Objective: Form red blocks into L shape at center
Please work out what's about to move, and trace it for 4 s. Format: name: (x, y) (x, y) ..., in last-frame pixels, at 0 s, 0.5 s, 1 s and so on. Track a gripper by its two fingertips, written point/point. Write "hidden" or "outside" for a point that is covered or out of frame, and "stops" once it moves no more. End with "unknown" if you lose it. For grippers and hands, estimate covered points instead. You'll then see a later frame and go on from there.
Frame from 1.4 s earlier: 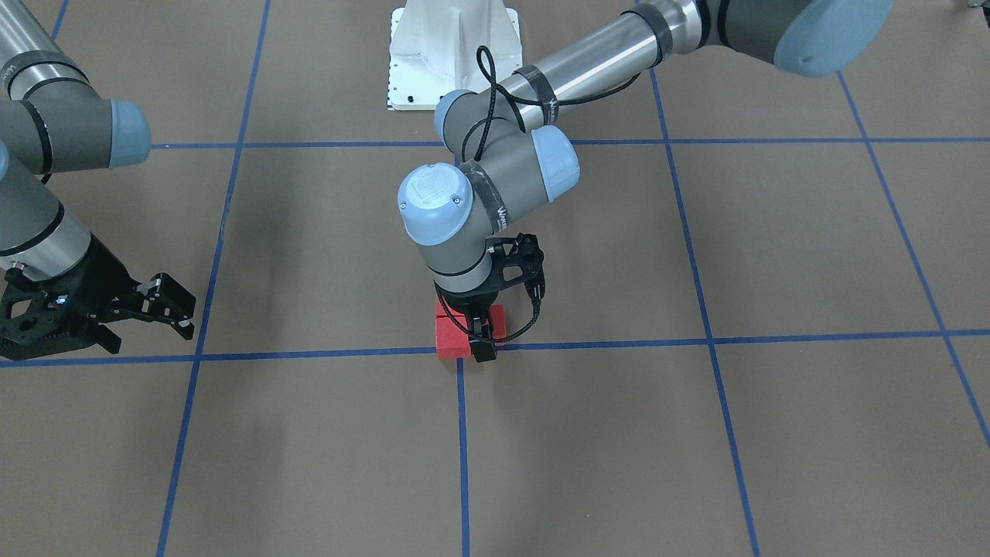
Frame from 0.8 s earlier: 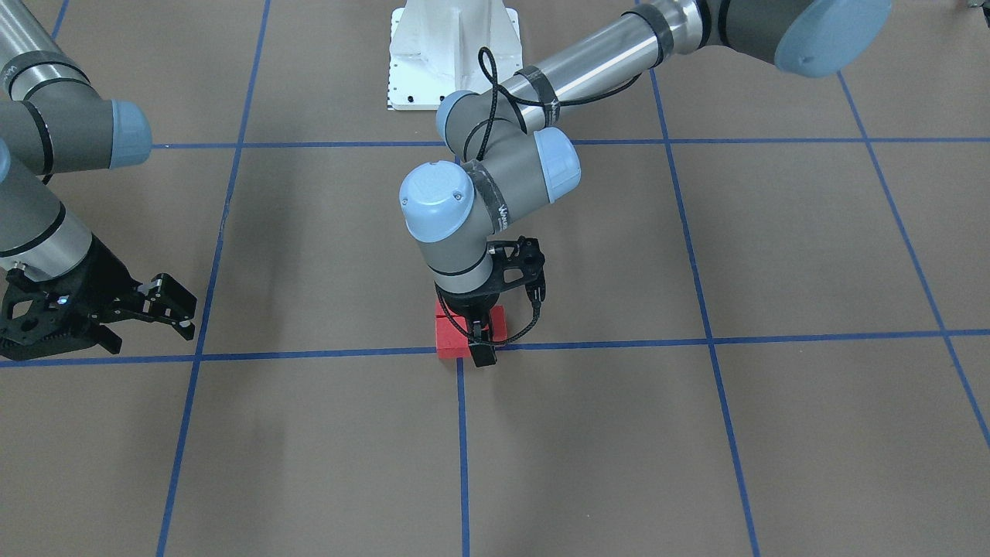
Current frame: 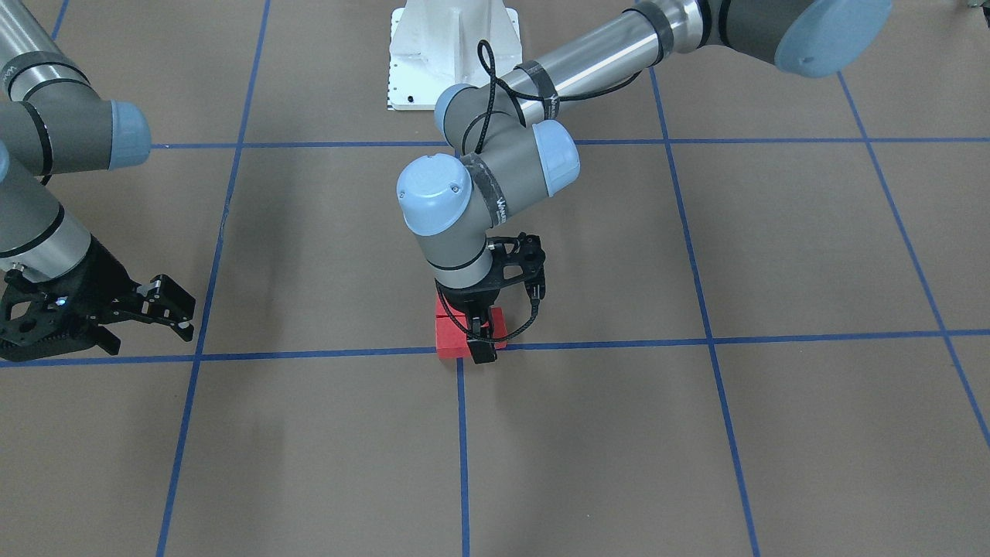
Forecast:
robot's left gripper: (487, 307)/(489, 357) (500, 275)/(499, 327) (626, 256)/(614, 308) (793, 259)/(753, 300) outside/(939, 230) outside/(978, 209) outside/(964, 203) outside/(983, 198) outside/(986, 199)
robot's right gripper: (188, 337)/(120, 350) (185, 339)/(116, 352) (94, 355)/(18, 369) outside outside outside outside outside outside

